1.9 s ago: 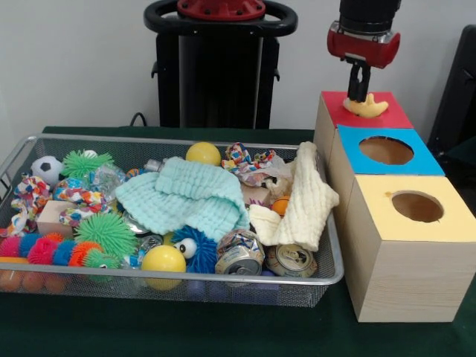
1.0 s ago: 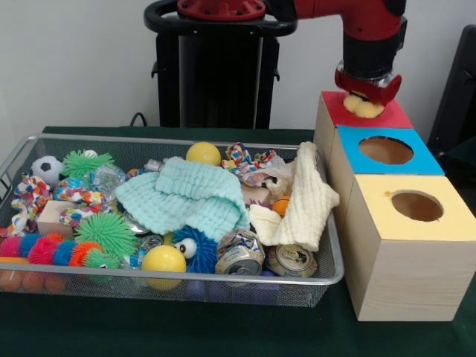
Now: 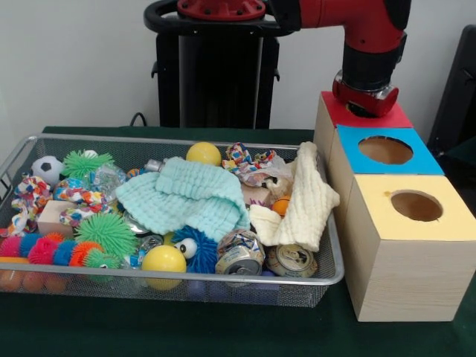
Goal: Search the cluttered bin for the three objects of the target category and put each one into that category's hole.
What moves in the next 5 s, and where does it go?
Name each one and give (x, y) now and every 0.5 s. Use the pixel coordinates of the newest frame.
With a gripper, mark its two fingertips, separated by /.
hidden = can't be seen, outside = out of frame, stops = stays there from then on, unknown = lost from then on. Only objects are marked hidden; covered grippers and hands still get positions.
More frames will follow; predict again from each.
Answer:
gripper: (359, 135)/(353, 132) (359, 136)/(352, 133) (357, 135)/(352, 133) (356, 135)/(354, 134) (350, 119)/(350, 119) (354, 95)/(354, 95) (347, 88)/(347, 88) (340, 75)/(334, 73) (345, 78)/(324, 69) (341, 81)/(321, 71) (287, 138)/(266, 128)

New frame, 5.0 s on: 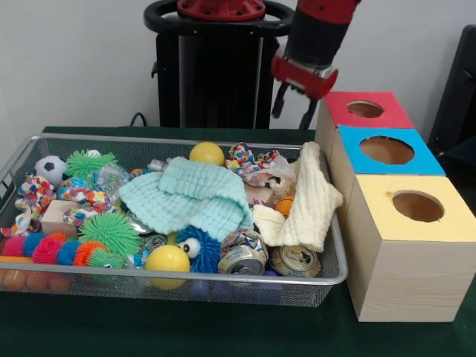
light blue cloth: (188, 198) (181, 202) (160, 205) (158, 206) (157, 206) (157, 207) (158, 206) (159, 206) (160, 206) (158, 206) (152, 205)
cream cloth: (303, 202) (300, 204) (294, 209) stops
yellow ball: (207, 158) (201, 157) (193, 158) hidden hidden (209, 177) (209, 177) (209, 182) (208, 186) (203, 187) (201, 187)
multicoloured knotted fabric: (251, 158) (228, 168) (195, 179) (182, 183) (181, 182) (178, 175) (184, 173) hidden hidden hidden hidden
crumpled white wrapper: (268, 173) (248, 183) (218, 190) (206, 189) (205, 188) (201, 181) (208, 181) (210, 186) hidden hidden hidden
crushed clear plastic bottle: (109, 182) (106, 181) (87, 177) (85, 176) (83, 176) (84, 177) (84, 177) (84, 177) (83, 177) (81, 176) (74, 170)
red and silver can: hidden hidden hidden hidden hidden (140, 156) (140, 156) (137, 157) (135, 158) (127, 157) (115, 155)
blue spiky ball: hidden hidden (125, 182) (123, 184) (123, 184) (123, 184) (123, 184) (122, 183) (121, 183) (116, 182) (104, 181)
crushed silver can: (243, 256) (242, 258) (240, 261) (238, 262) stops
wooden block: (258, 196) (250, 205) (233, 216) (230, 215) stops
gripper: (298, 121)/(278, 111) (254, 189)/(231, 181) (218, 215)/(195, 207) (197, 226)/(174, 218) (196, 225)/(173, 219) (199, 211)/(175, 206) (184, 176)/(162, 169) (203, 206)/(180, 201) (192, 209)/(168, 206) (174, 213)/(150, 209) (154, 210)/(130, 206)

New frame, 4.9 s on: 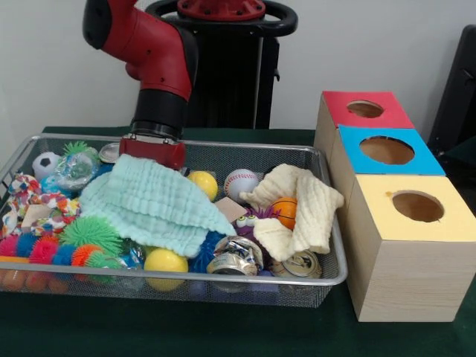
yellow ball: (201, 187) (206, 191) (207, 197) stops
multicoloured knotted fabric: hidden (113, 164) (105, 175) (103, 177) (108, 176) (135, 175) (149, 175) stops
small soccer ball: (47, 167) (29, 177) hidden hidden hidden hidden hidden hidden hidden hidden hidden
crushed clear plastic bottle: (76, 171) (52, 159) (47, 157) stops
orange-red ball: hidden (74, 186) (21, 207) (7, 224) stops
blue spiky ball: (108, 181) (71, 181) (75, 181) (77, 181) (79, 181) (82, 181) stops
gripper: (153, 210)/(129, 206) (113, 188)/(88, 188) (104, 161)/(78, 161) (106, 158)/(79, 158) (116, 158)/(89, 159) (151, 148)/(124, 150) (140, 132)/(114, 133) (117, 133)/(91, 133) (106, 151)/(81, 149) (114, 166)/(90, 163) (119, 170)/(95, 168)

